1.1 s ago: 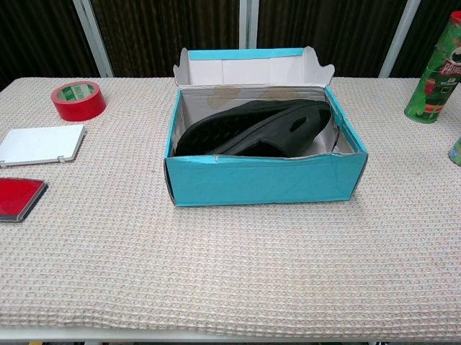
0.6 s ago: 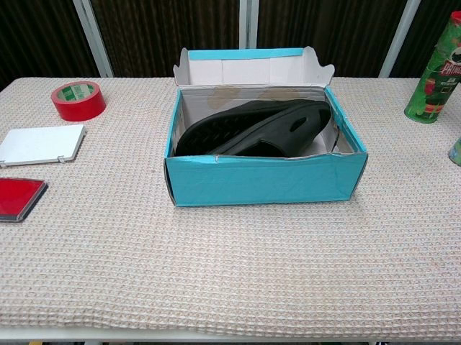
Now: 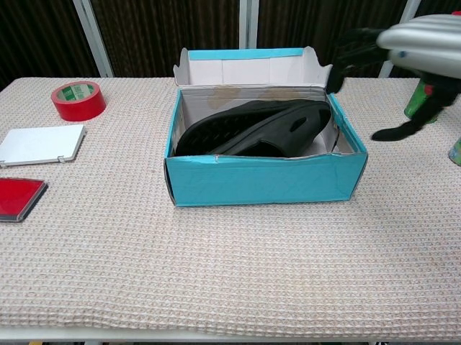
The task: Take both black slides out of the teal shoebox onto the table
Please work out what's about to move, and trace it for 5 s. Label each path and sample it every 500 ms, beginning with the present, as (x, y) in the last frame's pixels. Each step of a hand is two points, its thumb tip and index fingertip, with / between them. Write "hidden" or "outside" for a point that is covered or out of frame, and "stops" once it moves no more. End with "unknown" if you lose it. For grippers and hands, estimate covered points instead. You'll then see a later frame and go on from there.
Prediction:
black slide sandal: (254, 131) (253, 131) (253, 134) (253, 126) (249, 103) (323, 16) (401, 56) (389, 76) (370, 97) stops
black slide sandal: (255, 145) (255, 146) (255, 148) (253, 147) (246, 142) (265, 144) stops
right robot hand: (372, 137)/(329, 91) (288, 152)/(248, 118) (282, 159)/(235, 132) (281, 148)/(236, 120) (282, 116)/(237, 81) outside (418, 34)/(413, 0) (417, 44)/(412, 10) (405, 39)/(413, 1) outside outside
left robot hand: outside outside outside outside outside outside outside outside outside (56, 80)/(59, 30) (217, 122)/(257, 71)

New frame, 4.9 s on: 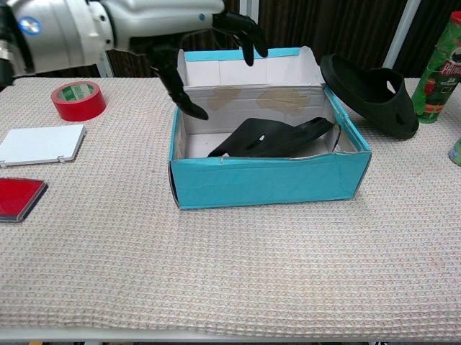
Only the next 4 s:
black slide sandal: (370, 97) (370, 97) (370, 97) (370, 97) (370, 98) (367, 101) (364, 106) stops
black slide sandal: (265, 144) (265, 144) (265, 144) (264, 143) (254, 135) (236, 116) (210, 88) (76, 32) (35, 119)
teal shoebox: (267, 139) (267, 139) (267, 139) (267, 139) (263, 136) (246, 133) (219, 137) stops
left robot hand: (207, 117)/(250, 65) (259, 143)/(286, 96) (278, 153)/(309, 110) (268, 158)/(309, 121) (250, 149)/(283, 116) (234, 124)/(260, 91) (204, 89)/(225, 58) (64, 24)/(90, 0) (30, 106)/(50, 80)

